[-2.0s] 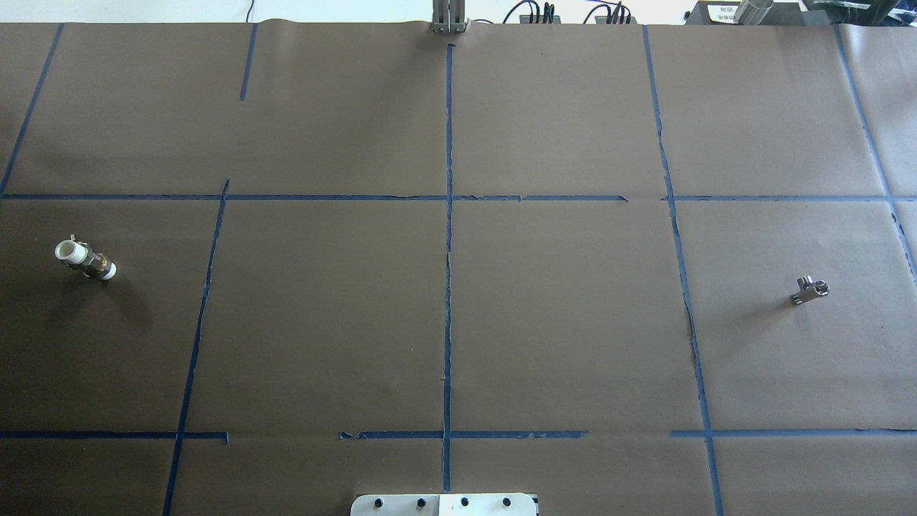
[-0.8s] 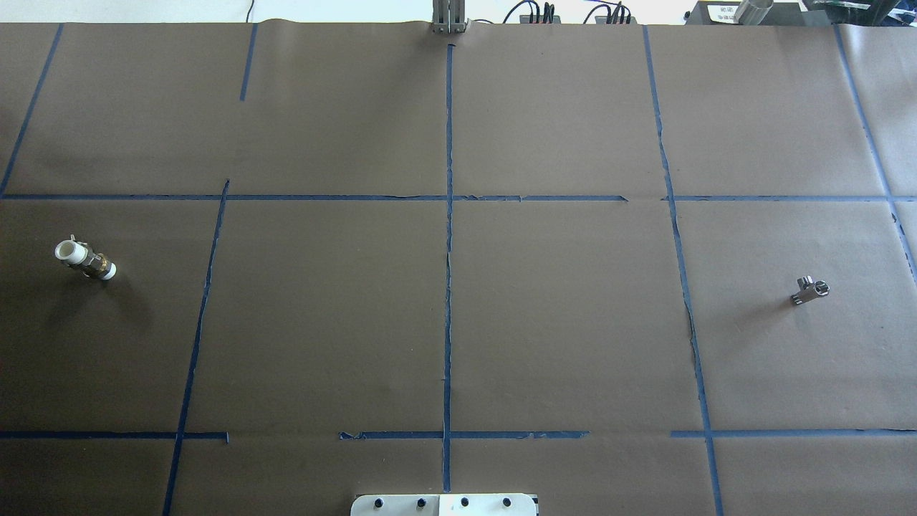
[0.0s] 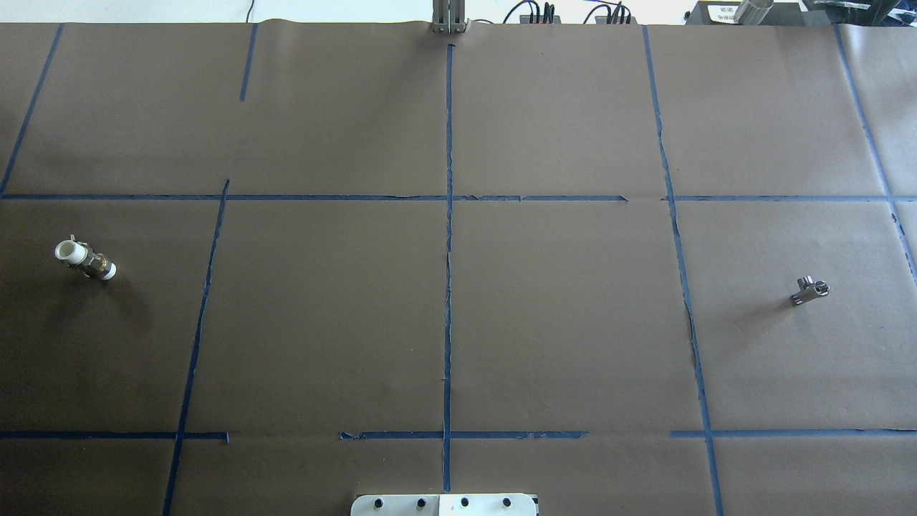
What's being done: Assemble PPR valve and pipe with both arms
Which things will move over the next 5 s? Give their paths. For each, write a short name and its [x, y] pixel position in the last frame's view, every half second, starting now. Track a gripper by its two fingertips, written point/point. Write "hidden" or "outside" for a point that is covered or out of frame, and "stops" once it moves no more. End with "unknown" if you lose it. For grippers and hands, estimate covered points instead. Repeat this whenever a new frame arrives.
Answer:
white and brass PPR valve: [86, 259] [86, 259] [86, 259] [86, 259] [86, 259] [88, 257] [91, 255] [96, 250] [181, 223] [317, 230] [415, 245]
robot's left gripper: outside [9, 236]/[63, 241] [34, 250]/[88, 255] [44, 252]/[97, 257] [47, 250]/[98, 255] [45, 247]/[94, 253] [62, 249]/[87, 252] [76, 240]/[96, 242] [152, 201]/[175, 198] [308, 222]/[331, 217] [416, 236]/[437, 230]

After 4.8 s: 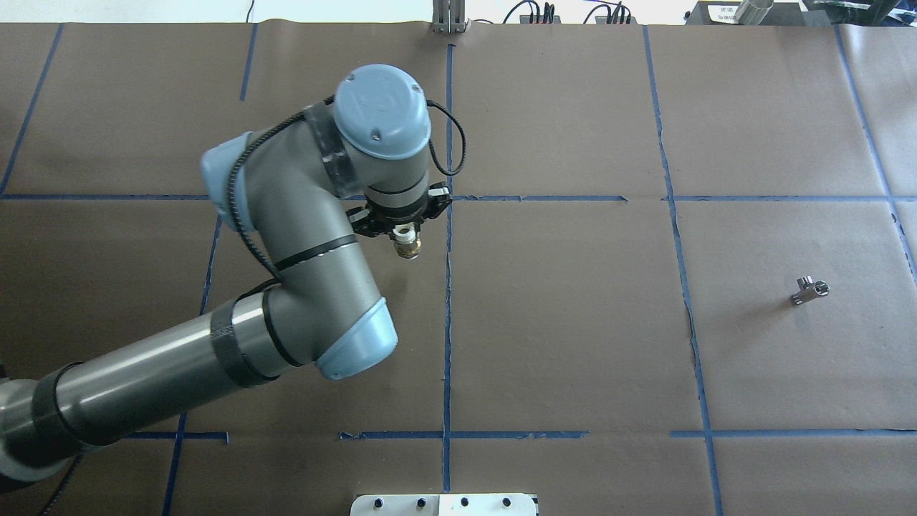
white and brass PPR valve: [405, 239] [429, 253] [444, 262] stops
robot's left gripper: [390, 231]/[411, 225] [431, 247]/[452, 242] [436, 258]/[457, 254] [430, 260]/[463, 253] [376, 245]/[435, 240] [176, 198]/[238, 213] outside outside outside outside outside
robot's right gripper: outside outside outside outside outside outside outside [890, 205]/outside [820, 238]/[872, 232] [803, 282]/[854, 273] [792, 297]/[840, 286]

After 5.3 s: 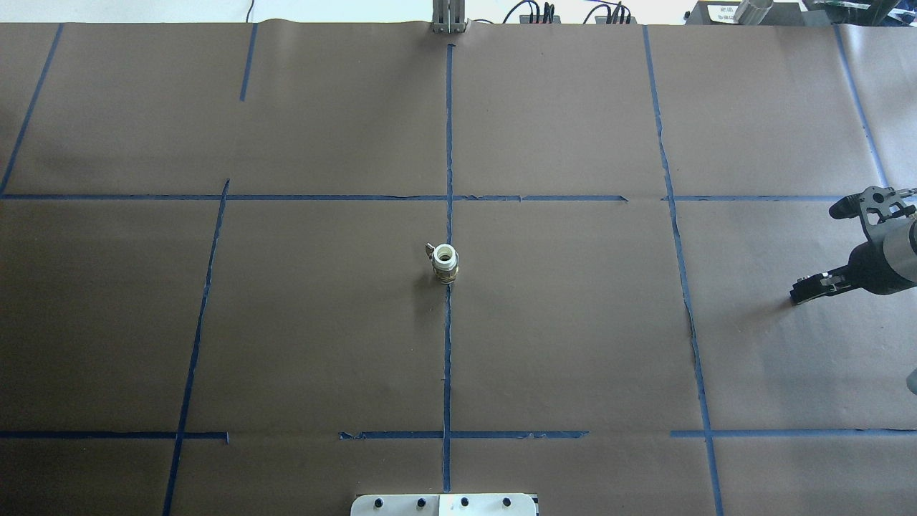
chrome tee pipe fitting: [810, 291] [804, 286] [751, 264] [631, 228] [513, 194] [468, 225] [440, 248] stops
robot's right gripper: [791, 298]/[835, 288] [799, 295]/[815, 291] [757, 263]/[774, 261] [640, 205]/[659, 208] [501, 193]/[520, 202] [438, 216]/[454, 226] [437, 243]/[453, 253] stops

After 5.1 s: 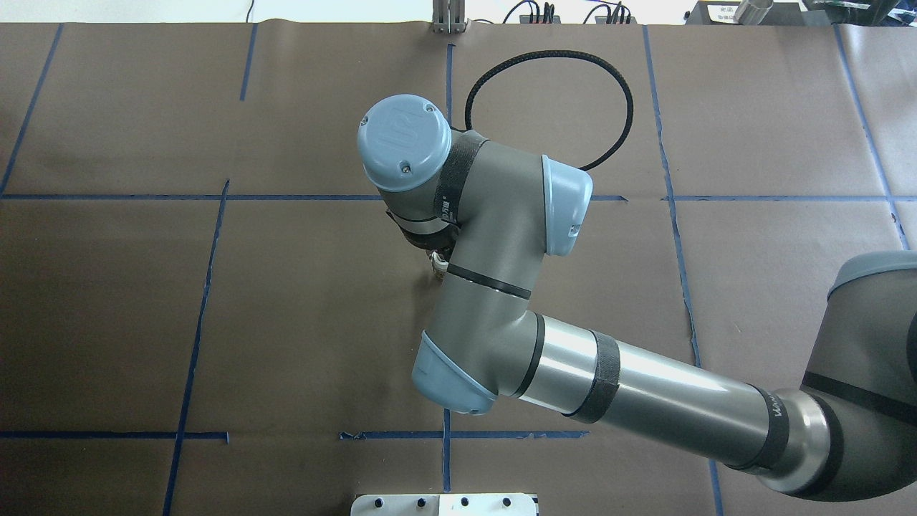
robot's right gripper: [434, 246]/[450, 256] [438, 249]/[453, 259] [430, 245]/[451, 258] [413, 233]/[461, 260] [441, 202]/[495, 223] [609, 144]/[669, 149] [843, 156]/[899, 144] outside outside outside outside

